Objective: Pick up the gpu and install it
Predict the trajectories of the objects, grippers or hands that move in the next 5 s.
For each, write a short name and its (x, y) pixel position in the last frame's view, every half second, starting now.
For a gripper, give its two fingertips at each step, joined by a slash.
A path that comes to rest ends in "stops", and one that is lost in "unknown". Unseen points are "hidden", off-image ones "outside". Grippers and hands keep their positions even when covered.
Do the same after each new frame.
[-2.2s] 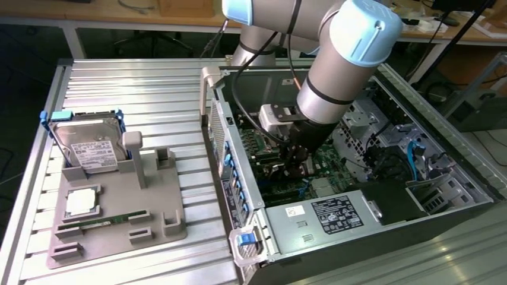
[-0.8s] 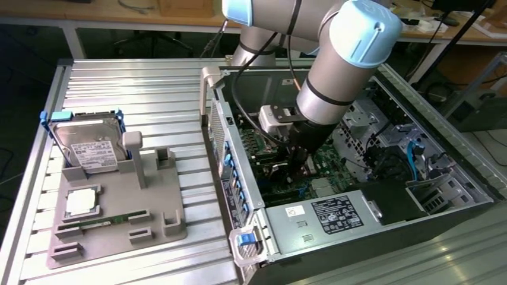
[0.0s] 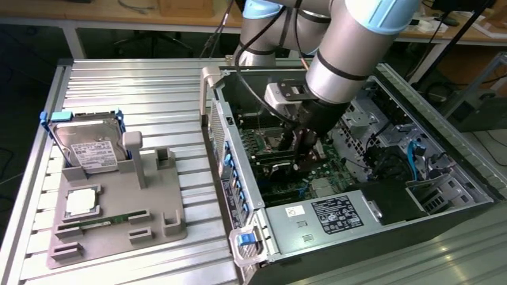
gripper: (283, 149)/(291, 169) (284, 149)/(291, 166) (286, 153)/(290, 162) (287, 157)/(288, 158) (287, 157)/(288, 158) (287, 157)/(288, 158) (287, 157)/(287, 158) (287, 159)/(287, 159) (287, 161)/(288, 161) (286, 163)/(286, 163) (286, 165)/(286, 165)

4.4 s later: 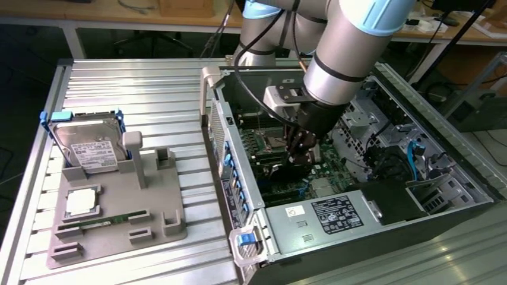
gripper: (287, 163)/(287, 163) (286, 165)/(286, 165) (286, 165)/(286, 165) (287, 160)/(287, 161) (284, 159)/(284, 159) (276, 159)/(276, 159) (268, 159)/(268, 159) (260, 158)/(260, 158) (251, 158)/(251, 158) (249, 157)/(250, 157) (246, 157)/(247, 158)

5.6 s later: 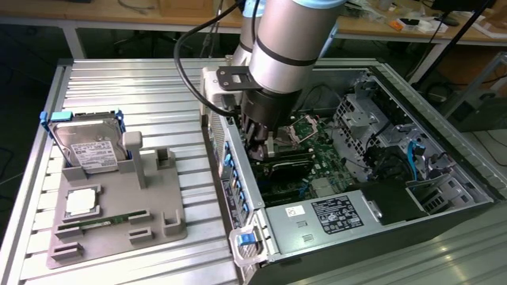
gripper: (245, 157)/(245, 157) (245, 157)/(245, 157) (245, 155)/(245, 156) (244, 155)/(244, 155) (242, 154)/(242, 155) (242, 156)/(242, 156) (242, 156)/(242, 156) (247, 154)/(247, 154) (261, 150)/(261, 150) stops

